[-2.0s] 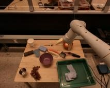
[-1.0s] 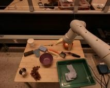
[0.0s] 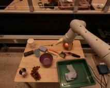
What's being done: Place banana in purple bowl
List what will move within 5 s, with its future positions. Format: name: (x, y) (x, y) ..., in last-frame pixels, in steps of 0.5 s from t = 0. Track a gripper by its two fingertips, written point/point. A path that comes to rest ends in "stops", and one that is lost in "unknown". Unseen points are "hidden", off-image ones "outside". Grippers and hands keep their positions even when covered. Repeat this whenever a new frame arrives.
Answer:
robot's right gripper: (68, 49)/(57, 45) (65, 48)/(54, 44) (65, 48)/(54, 44) (65, 48)/(54, 42) (62, 49)/(52, 43) (59, 50)/(49, 46) (58, 53)/(48, 50) (58, 55)/(49, 50) (58, 56)/(49, 51) stops

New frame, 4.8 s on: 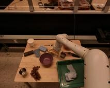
pale yellow banana: (53, 53) (52, 52) (51, 52) (51, 52) (51, 52) (51, 52) (51, 52) (51, 52) (51, 52) (51, 52) (50, 51)
robot's right gripper: (58, 57)/(49, 51) (56, 56)/(50, 53) (52, 54)/(52, 54) (53, 51)/(52, 50) (55, 49)/(50, 47) (55, 51)/(47, 47) (55, 50)/(46, 48) (52, 49)/(44, 49) (53, 48)/(45, 49) (52, 49)/(45, 51) (50, 51)/(48, 51)

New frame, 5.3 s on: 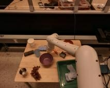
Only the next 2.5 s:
pale yellow banana: (49, 51) (48, 49) (47, 49) (47, 55) (47, 59) (46, 59)
robot's right gripper: (49, 52)/(48, 52) (49, 48)/(48, 48) (49, 46)/(48, 46) (50, 53)/(47, 53) (52, 58)/(44, 59) (52, 58)/(41, 60)

